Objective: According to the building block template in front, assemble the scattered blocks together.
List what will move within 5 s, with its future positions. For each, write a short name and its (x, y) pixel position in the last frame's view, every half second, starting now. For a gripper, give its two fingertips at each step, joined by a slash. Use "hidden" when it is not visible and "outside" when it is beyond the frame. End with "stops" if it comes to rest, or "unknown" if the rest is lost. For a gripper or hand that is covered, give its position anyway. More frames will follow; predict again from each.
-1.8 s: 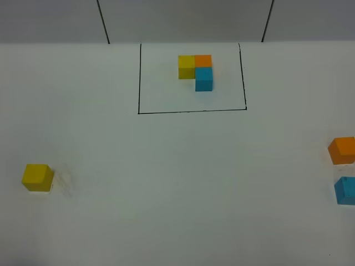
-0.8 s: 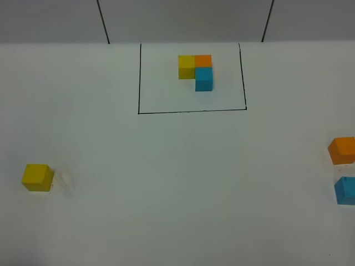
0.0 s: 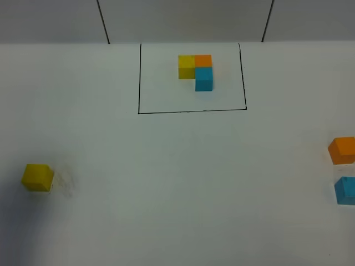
yellow block: (38, 178) (38, 178) (38, 178) (38, 178) (38, 178) (77, 150) (120, 128) (170, 135) (178, 149) (188, 148) (192, 149)
left gripper: outside (37, 166)/(0, 166) (43, 172)/(5, 172) (49, 177)/(9, 178) (54, 183)/(14, 184) (86, 160)/(64, 149) (122, 141)/(116, 121) (171, 146)/(169, 126) (179, 159)/(178, 139) (188, 159)/(187, 139) (191, 172)/(189, 133)

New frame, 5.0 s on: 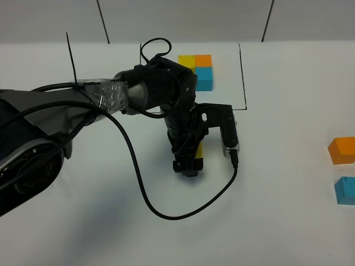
left gripper: (191, 172)/(189, 133) (112, 102)/(95, 90) (51, 49)/(23, 58) outside outside outside outside outside outside outside outside

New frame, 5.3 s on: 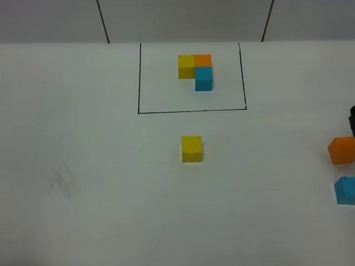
orange block: (343, 151) (343, 151) (339, 149) (325, 140) (311, 131) (264, 135) (220, 139) (216, 145) (214, 147) stops
right gripper: (354, 135)/(354, 131) (337, 146)/(354, 142) (325, 151)/(351, 146) (314, 147)/(334, 136) (304, 142)/(316, 125) (260, 146)/(266, 128) (220, 150)/(220, 131) (216, 156)/(217, 136) (214, 158)/(214, 139) (212, 160)/(212, 140) (211, 161)/(212, 139)

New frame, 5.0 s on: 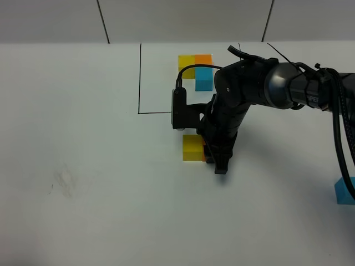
blue block: (348, 191) (348, 191) (348, 191) (348, 191) (348, 191) (344, 183) (285, 173) (227, 178) (207, 177) (212, 168) (212, 166)
right gripper: (211, 161)/(212, 139) (267, 140)/(261, 120) (339, 159)/(354, 157) (334, 185)/(354, 184) (326, 196)/(354, 195) (334, 188)/(353, 188) (274, 178)/(298, 179) (215, 182)/(240, 184) (195, 181)/(219, 182) (199, 173)/(224, 174) (200, 171)/(224, 173)

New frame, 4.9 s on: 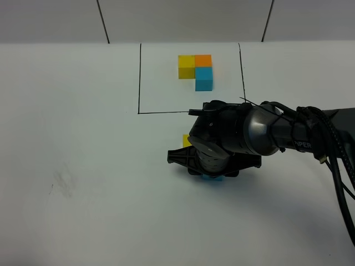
right gripper: (200, 172)/(225, 173) (199, 170)/(224, 171) (199, 170)/(224, 171) (192, 169)/(227, 170) (197, 143)/(235, 136) outside outside outside outside outside outside

